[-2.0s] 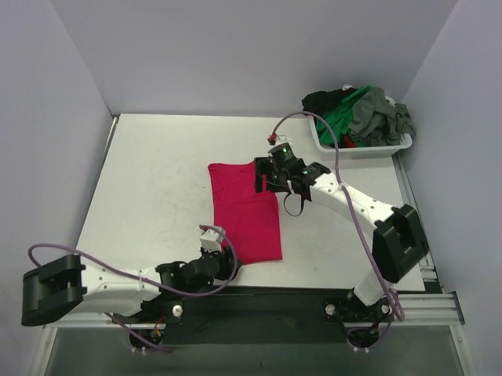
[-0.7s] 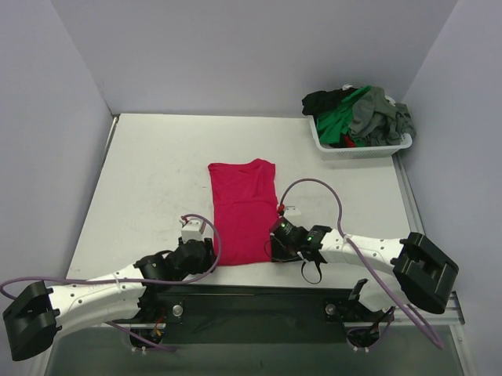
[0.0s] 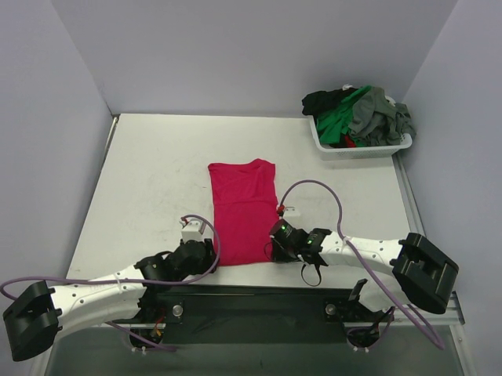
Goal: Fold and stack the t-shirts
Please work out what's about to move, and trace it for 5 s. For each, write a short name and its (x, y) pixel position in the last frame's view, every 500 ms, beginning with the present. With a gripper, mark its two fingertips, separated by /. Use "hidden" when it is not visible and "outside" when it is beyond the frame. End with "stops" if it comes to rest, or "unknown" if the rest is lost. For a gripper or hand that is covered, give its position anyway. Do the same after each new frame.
red t-shirt: (245, 211) (245, 211) (245, 212) (245, 216) (250, 221) (252, 219) (254, 210) (256, 204) (254, 198) (253, 193) (253, 192)
robot's left gripper: (205, 257)/(219, 258) (209, 260)/(220, 260) (215, 262)/(215, 262) (213, 265)/(213, 265) (214, 265)/(214, 265) (217, 252)/(217, 252) (223, 228)/(223, 228) (220, 205)/(220, 205) (215, 187)/(215, 187) (215, 176)/(215, 176) (208, 171)/(221, 167)
robot's right gripper: (273, 256)/(278, 256) (273, 256)/(277, 256) (276, 256)/(277, 256) (279, 260)/(279, 260) (283, 266)/(283, 266) (288, 252)/(288, 252) (293, 219)/(293, 219) (286, 188)/(287, 188) (278, 170)/(278, 170) (274, 163)/(274, 163) (266, 160)/(282, 161)

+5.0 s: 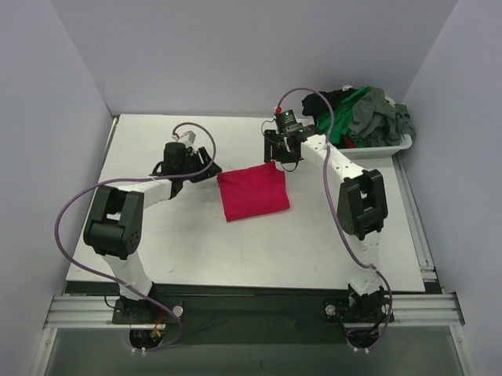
red t-shirt: (253, 192) (253, 192) (254, 191) (255, 191) (256, 191) (248, 188) (223, 178) (190, 161) (170, 152) (150, 143) (147, 143)
robot's left gripper: (209, 172)/(221, 168) (203, 180)/(219, 176) (209, 198)/(225, 195) (215, 199)/(229, 195) (225, 196)/(234, 194) (223, 193)/(224, 193) (197, 168)/(198, 169) (161, 154)/(162, 154) (129, 141)/(130, 141) (118, 138)/(121, 137) (108, 136)/(129, 132)
robot's right gripper: (267, 160)/(280, 161) (260, 172)/(279, 170) (253, 198)/(267, 197) (257, 200)/(271, 199) (258, 200)/(271, 200) (261, 204)/(278, 204) (276, 204)/(295, 203) (284, 207)/(305, 206) (289, 206)/(310, 206) (290, 205)/(312, 206) (293, 205)/(315, 205)

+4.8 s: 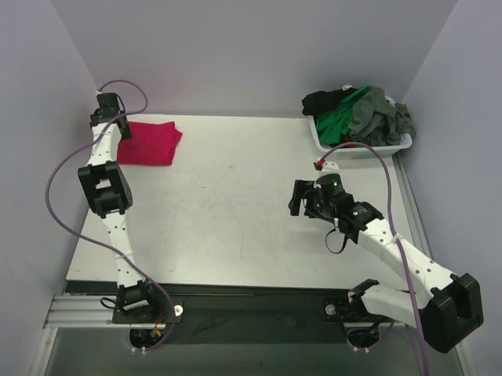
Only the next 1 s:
robot's left gripper: (104, 141)/(122, 137) (150, 142)/(175, 137) (176, 185)/(203, 185)
robot's right gripper: (291, 205)/(313, 205) (299, 204)/(322, 205) (305, 205)/(329, 207)

